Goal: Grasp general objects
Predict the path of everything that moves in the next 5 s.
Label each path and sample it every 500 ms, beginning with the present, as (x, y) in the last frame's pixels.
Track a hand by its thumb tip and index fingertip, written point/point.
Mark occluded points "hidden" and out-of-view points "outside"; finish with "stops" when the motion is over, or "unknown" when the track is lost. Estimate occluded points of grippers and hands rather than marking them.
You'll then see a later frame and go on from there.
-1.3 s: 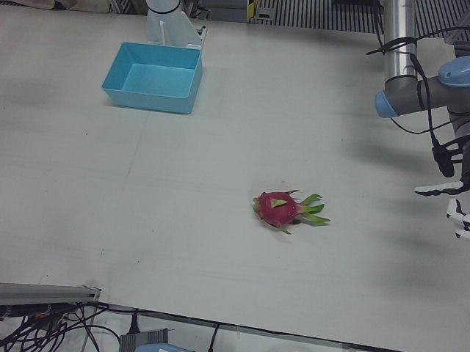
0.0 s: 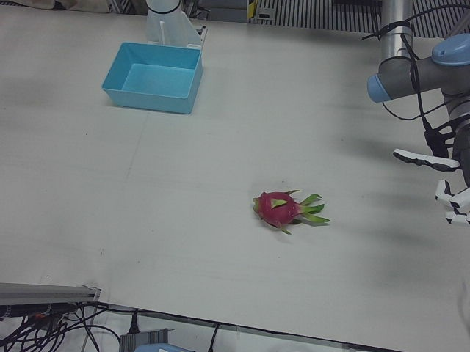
white five-fingered robot hand: (394, 153)/(443, 182) (387, 158)/(416, 197) (379, 163)/(390, 212) (353, 173)/(356, 225) (319, 186)/(319, 235) (295, 194)/(292, 243) (286, 194)/(282, 244) (280, 194)/(275, 245) (280, 193)/(273, 243) (281, 194)/(272, 240) (282, 194)/(276, 232)

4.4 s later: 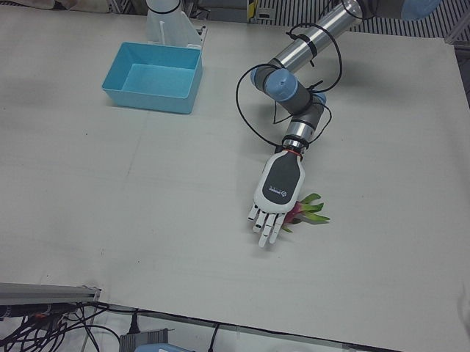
pink dragon fruit: (285, 208) (291, 206) (296, 204) (292, 199) (282, 189) (242, 162) (203, 134) (165, 107) (155, 84) (145, 62) (155, 73)
white five-fingered robot hand: (281, 194)/(271, 242) (282, 194)/(275, 234) (283, 194)/(279, 225) (278, 190)/(273, 218) (267, 181)/(261, 209) (228, 154)/(215, 176) (188, 126)/(169, 143) (151, 99)/(126, 111) (142, 76)/(116, 84) (132, 54)/(105, 57) (120, 56)/(98, 57)

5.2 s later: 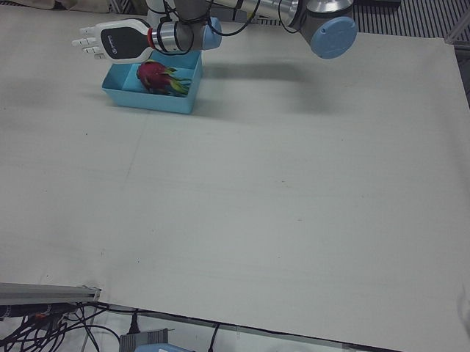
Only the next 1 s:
white five-fingered robot hand: (115, 56)/(95, 57) (143, 111)/(113, 119) (170, 166)/(130, 180)

